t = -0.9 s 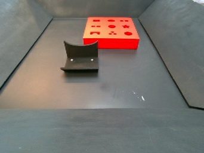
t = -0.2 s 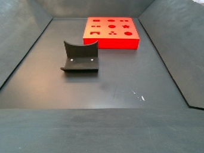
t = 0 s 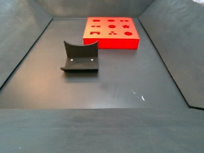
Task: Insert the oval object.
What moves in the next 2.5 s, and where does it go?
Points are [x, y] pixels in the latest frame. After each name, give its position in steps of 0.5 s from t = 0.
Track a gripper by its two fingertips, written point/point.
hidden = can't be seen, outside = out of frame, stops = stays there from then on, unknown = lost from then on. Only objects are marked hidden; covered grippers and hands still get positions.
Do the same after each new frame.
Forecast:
yellow oval peg: hidden [109, 1] [113, 7] [112, 11] [111, 14] [110, 17]
robot gripper: outside outside [110, 2]/[119, 2] [108, 7]/[117, 7] [107, 12]/[116, 12] [106, 16]/[115, 15]

